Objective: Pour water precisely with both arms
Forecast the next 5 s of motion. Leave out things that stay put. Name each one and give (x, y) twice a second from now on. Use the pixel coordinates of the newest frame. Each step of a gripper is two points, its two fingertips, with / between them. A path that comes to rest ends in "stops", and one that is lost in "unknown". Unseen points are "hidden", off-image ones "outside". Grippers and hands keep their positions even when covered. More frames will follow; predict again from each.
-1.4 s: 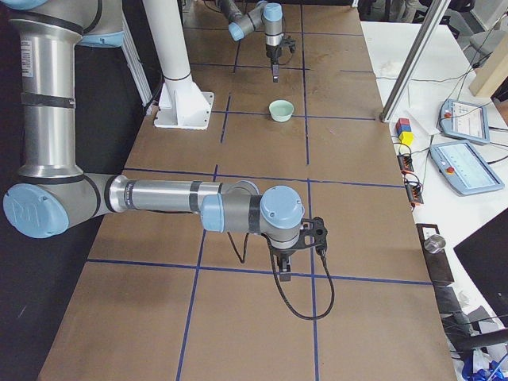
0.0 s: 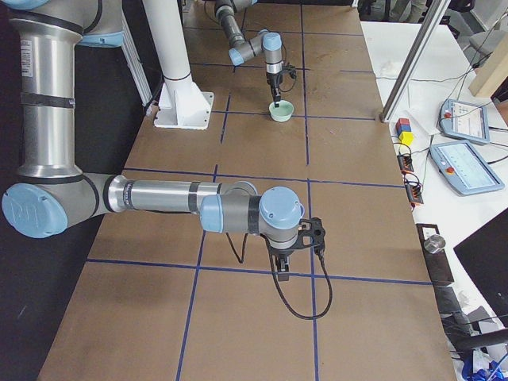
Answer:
pale green bowl: (281, 110) (284, 100) (287, 89) (288, 77) (284, 59) (281, 42) (279, 42) stops
robot's left gripper: (276, 105)/(278, 109) (277, 107)/(277, 107) (282, 98)/(282, 98) (289, 71)/(289, 71) (291, 44)/(291, 44) (283, 37)/(283, 37) (281, 39)/(280, 39) (280, 40)/(280, 41) (282, 36)/(281, 41) (288, 25)/(286, 30) (290, 8)/(287, 14)
robot's right gripper: (281, 243)/(283, 273) (280, 243)/(282, 273) (280, 244)/(282, 273) (279, 243)/(282, 272) (277, 240)/(281, 269) (276, 240)/(281, 268) (276, 239)/(281, 268) (276, 239)/(281, 267) (277, 238)/(281, 266) (280, 236)/(285, 263) (280, 235)/(287, 262)

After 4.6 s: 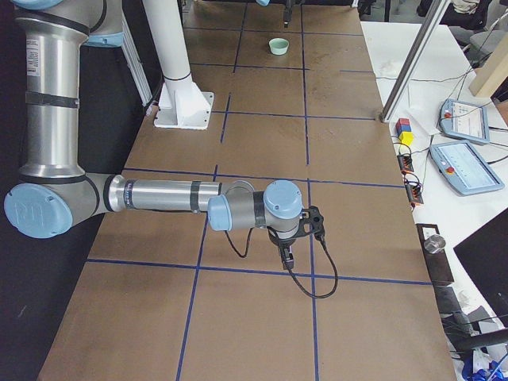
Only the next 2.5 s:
robot's left gripper: (289, 22)/(286, 28) (290, 6)/(287, 12) outside/(286, 3) outside/(281, 1) stops
robot's right gripper: (280, 235)/(286, 263) (280, 235)/(286, 262) (279, 236)/(285, 263) (274, 240)/(279, 267) stops

